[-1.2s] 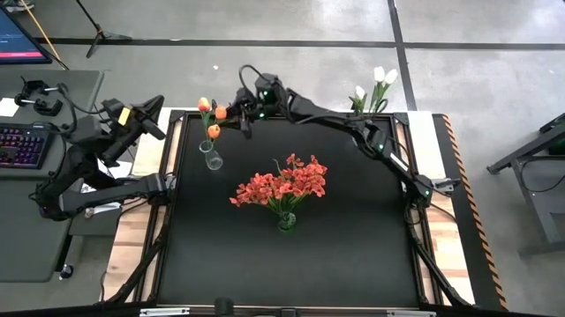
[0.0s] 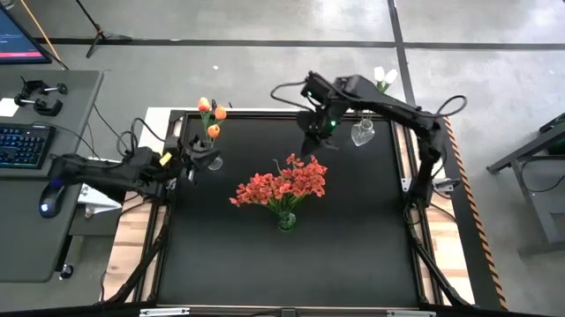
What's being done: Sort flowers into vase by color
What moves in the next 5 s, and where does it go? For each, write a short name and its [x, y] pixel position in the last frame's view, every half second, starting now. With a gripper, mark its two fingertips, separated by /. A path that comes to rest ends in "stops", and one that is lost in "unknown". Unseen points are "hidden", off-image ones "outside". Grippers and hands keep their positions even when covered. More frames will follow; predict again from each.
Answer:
red flower bouquet: [284, 187] [289, 191] [294, 195] stops
left gripper: [220, 154]/[219, 151] [216, 159]/[215, 155] [213, 163]/[212, 160] [213, 164]/[212, 161] stops
right gripper: [301, 156]/[304, 157] [309, 169]/[310, 172] [316, 183]/[317, 186] [333, 183]/[333, 186] [352, 180]/[352, 183] [366, 178]/[366, 180] [362, 181]/[362, 184] [357, 185]/[357, 188] stops

